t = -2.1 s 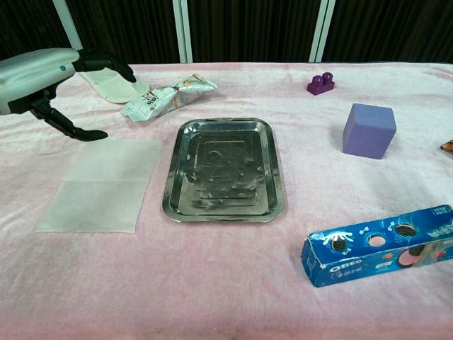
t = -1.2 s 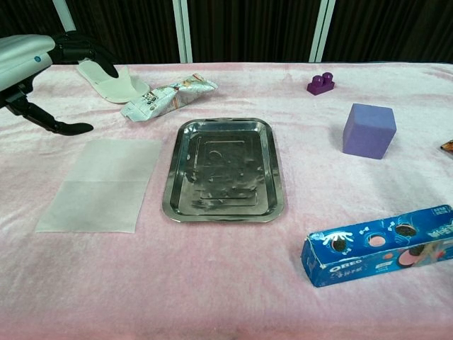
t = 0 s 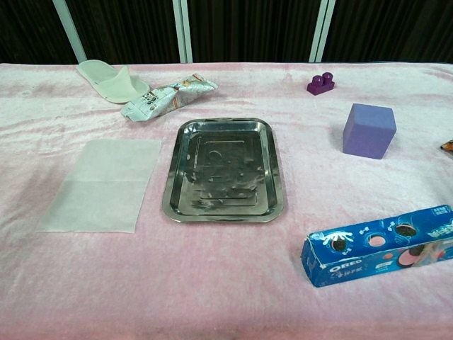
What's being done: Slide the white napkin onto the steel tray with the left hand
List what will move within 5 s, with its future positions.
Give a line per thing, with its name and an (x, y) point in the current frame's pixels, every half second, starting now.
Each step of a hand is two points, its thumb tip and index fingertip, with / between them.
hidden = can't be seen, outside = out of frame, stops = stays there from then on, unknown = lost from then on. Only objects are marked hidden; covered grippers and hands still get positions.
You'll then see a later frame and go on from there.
white napkin: (105, 186) (105, 186) (105, 186) (105, 186) (105, 185) (105, 183) (107, 180) (109, 178) (108, 179) (111, 174) (112, 158)
left robot hand: outside (9, 242)/(38, 190) (42, 232)/(67, 184) (51, 238)/(76, 191) (49, 233)/(71, 192) (45, 224)/(62, 195) (44, 217)/(55, 200) (43, 211)/(49, 203) (42, 207)/(45, 204) (41, 193)/(43, 190) (51, 154)/(53, 151)

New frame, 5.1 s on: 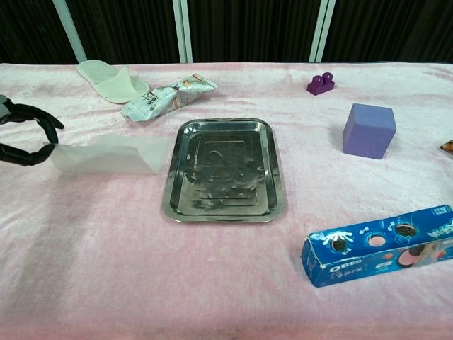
white napkin: (113, 154) (123, 151) (164, 144) (198, 152) (221, 159) (225, 160) (229, 163) (230, 161) (224, 160) (236, 155) (239, 157)
left robot hand: (54, 145)/(55, 142) (86, 134)/(88, 132) (137, 139)/(140, 136) (163, 153)/(166, 151) (171, 161)/(174, 159) (180, 170)/(183, 167) (185, 176)/(187, 174) (186, 176)/(188, 174) (173, 183)/(176, 180) (198, 183)/(200, 180) (203, 191)/(205, 188)

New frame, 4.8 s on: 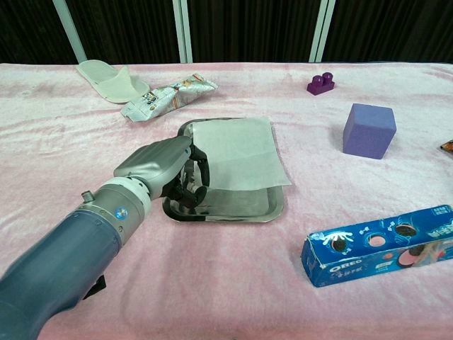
white napkin: (239, 155) (239, 160) (237, 161) (235, 163) (237, 163) (238, 163) (237, 164) stops
left robot hand: (205, 188)/(207, 185) (201, 195)/(203, 192) (197, 191)/(200, 189) (194, 190)/(197, 188) (199, 195)/(202, 193) (200, 195)/(202, 193) (198, 200)/(201, 193) (200, 212)/(211, 181) (184, 181)/(197, 147) (199, 156)/(217, 126) (214, 163)/(231, 136)

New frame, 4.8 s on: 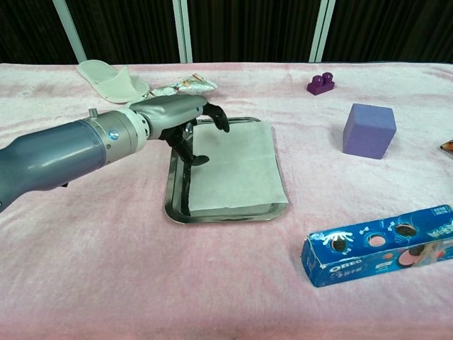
white napkin: (236, 166) (236, 166) (236, 166) (235, 169) (234, 170) (233, 169) (232, 169) (231, 170) (229, 171) stops
left robot hand: (208, 159)/(228, 131) (223, 169)/(235, 142) (228, 174)/(241, 146) (227, 177)/(240, 149) (226, 180)/(239, 152) (225, 181)/(236, 153) (224, 181)/(235, 153) (222, 182)/(235, 155) (219, 182)/(233, 154) (217, 183)/(231, 155) (216, 181)/(229, 154)

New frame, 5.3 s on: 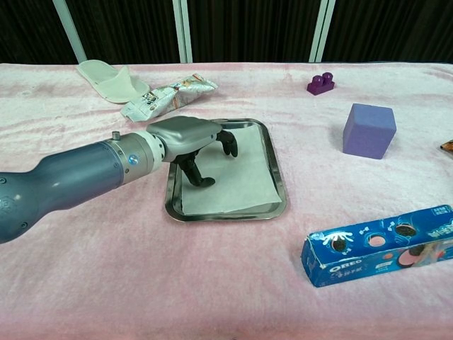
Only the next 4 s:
left robot hand: (214, 181)/(228, 154) (216, 181)/(230, 155) (213, 180)/(227, 154) (215, 178)/(230, 152) (214, 176)/(229, 150) (205, 142)/(231, 111) (133, 101)/(160, 58) outside outside

